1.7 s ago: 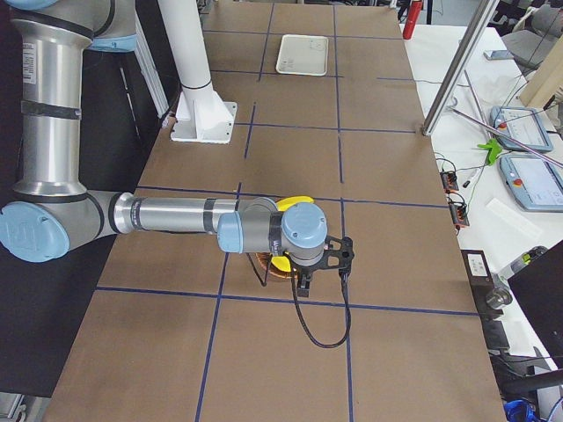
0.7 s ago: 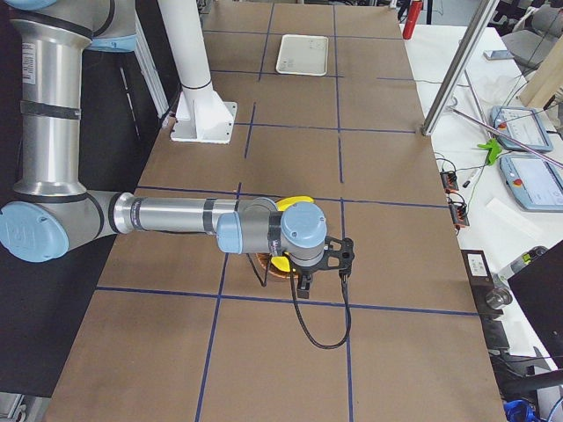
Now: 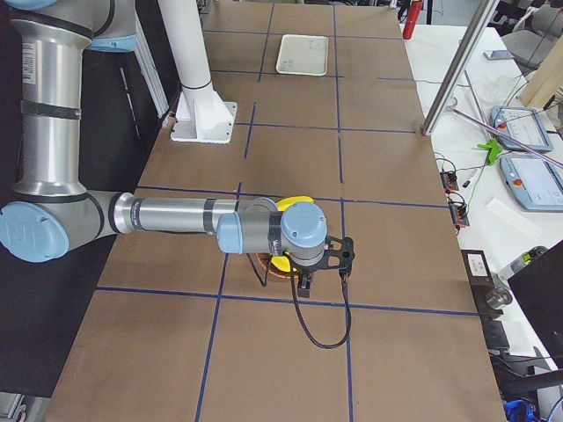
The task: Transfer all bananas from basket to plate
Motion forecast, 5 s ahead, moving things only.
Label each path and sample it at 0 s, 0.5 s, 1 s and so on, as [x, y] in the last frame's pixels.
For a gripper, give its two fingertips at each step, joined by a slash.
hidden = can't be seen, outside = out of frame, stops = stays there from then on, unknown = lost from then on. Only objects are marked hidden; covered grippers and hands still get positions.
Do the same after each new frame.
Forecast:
yellow banana: [289, 206] [289, 206] [289, 206] [289, 206] [289, 206] [289, 206] [289, 206] [290, 202] [293, 193] [308, 167] [323, 127]
robot's left gripper: outside outside outside outside outside outside outside outside outside outside [329, 5]/[329, 10]
robot's right gripper: [310, 255]/[307, 287] [329, 223]/[330, 254] [326, 195]/[332, 221] [311, 175]/[318, 198] [290, 179]/[297, 201] [279, 190]/[286, 208] [276, 199]/[282, 214] [277, 202]/[282, 212] [283, 198]/[286, 205] [294, 165]/[296, 173] [315, 119]/[315, 127]

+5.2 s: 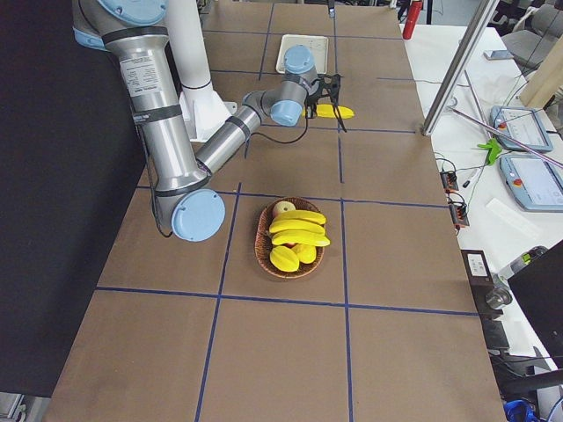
yellow banana: [329, 112] [320, 101] [311, 90] [306, 84] [303, 81] [303, 81] [303, 80] [310, 72] [316, 59] [308, 39] [308, 42]
robot's left gripper: [330, 15]/[332, 18] [334, 31]/[338, 29] [324, 53]/[332, 48] [311, 76]/[318, 70] [302, 86]/[309, 80] [303, 88]/[306, 86] [305, 88]/[307, 86] [313, 86]/[315, 85] [318, 63]/[319, 64] [311, 43]/[311, 46] [310, 42]/[310, 45]
robot's right gripper: [316, 107]/[315, 115] [301, 90]/[300, 98] [293, 84]/[292, 92] [290, 78]/[289, 86] [287, 77]/[287, 85] [287, 77]/[286, 85] [287, 71]/[286, 88] [287, 65]/[286, 88] [295, 75]/[293, 96] [302, 92]/[300, 112] [304, 106]/[302, 126]

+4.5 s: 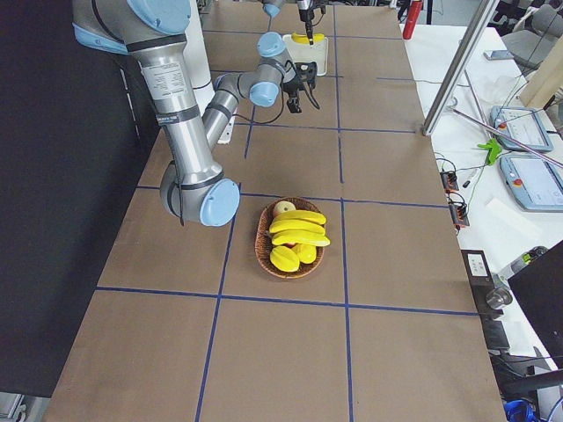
robot's right gripper: [302, 91]/[299, 111] [304, 106]/[302, 125] [305, 120]/[305, 140] [302, 151]/[305, 171] [292, 184]/[295, 205] [288, 207]/[289, 228] [287, 214]/[288, 229] stops

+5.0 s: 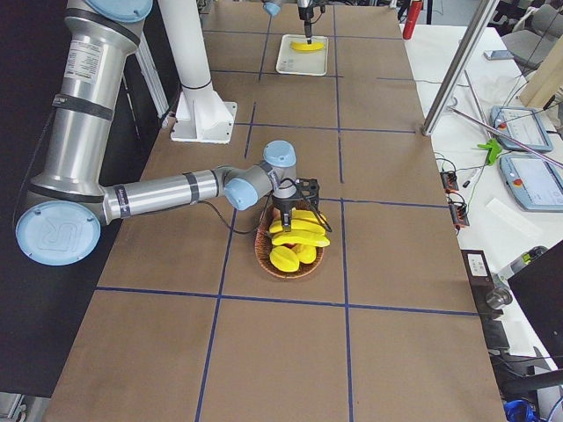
yellow banana: [297, 226] [305, 213] [312, 199] [318, 183] [315, 143] [311, 103] [309, 83] [306, 81] [304, 78] stops
robot's left gripper: [310, 39]/[309, 45] [310, 39]/[310, 45] [310, 39]/[310, 45] [312, 40]/[312, 46] [324, 47]/[328, 48] [324, 54]/[332, 52] [313, 67]/[322, 63] [306, 79]/[314, 75] [303, 83]/[310, 80] [305, 84]/[308, 83] [309, 82]/[312, 81]
robot's right gripper: [287, 219]/[288, 230] [288, 220]/[288, 228] [296, 207]/[296, 216] [309, 175]/[309, 185] [319, 121]/[318, 130] [304, 88]/[303, 96] [291, 77]/[292, 85] [289, 76]/[289, 84] [289, 75]/[289, 83] [289, 72]/[289, 83] [287, 63]/[288, 85]

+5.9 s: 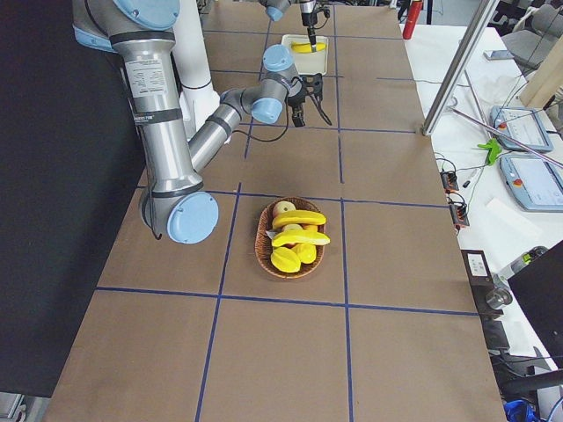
robot's left gripper: [313, 52]/[314, 54] [309, 46]/[310, 48] stops
robot's right gripper: [303, 102]/[303, 124] [306, 122]/[307, 142] [306, 143]/[307, 163] [297, 172]/[299, 193] [292, 203]/[296, 223] [290, 221]/[293, 241] [289, 227]/[292, 244] [286, 227]/[290, 244] [283, 230]/[287, 246] [283, 232]/[286, 248] [285, 234]/[287, 244]

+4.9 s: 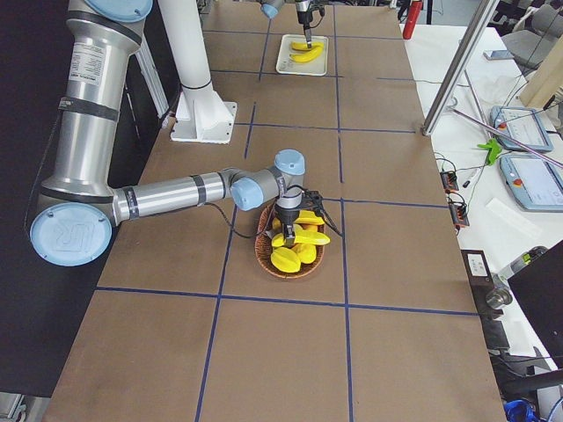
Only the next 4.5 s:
yellow banana: [301, 237] [307, 219] [314, 200] [317, 175] [316, 140] [315, 105] [312, 88] [306, 87] stops
robot's left gripper: [308, 43]/[309, 49] [308, 43]/[310, 49] [308, 43]/[309, 49] [309, 44]/[310, 49] [318, 49]/[323, 51] [317, 59]/[322, 55] [307, 74]/[311, 67] [309, 83]/[312, 78] [304, 90]/[307, 85] [303, 92]/[305, 90]
robot's right gripper: [284, 233]/[287, 246] [286, 229]/[288, 237] [290, 214]/[291, 222] [313, 164]/[314, 174] [319, 115]/[318, 125] [302, 90]/[301, 99] [297, 86]/[297, 94] [290, 85]/[290, 93] stops

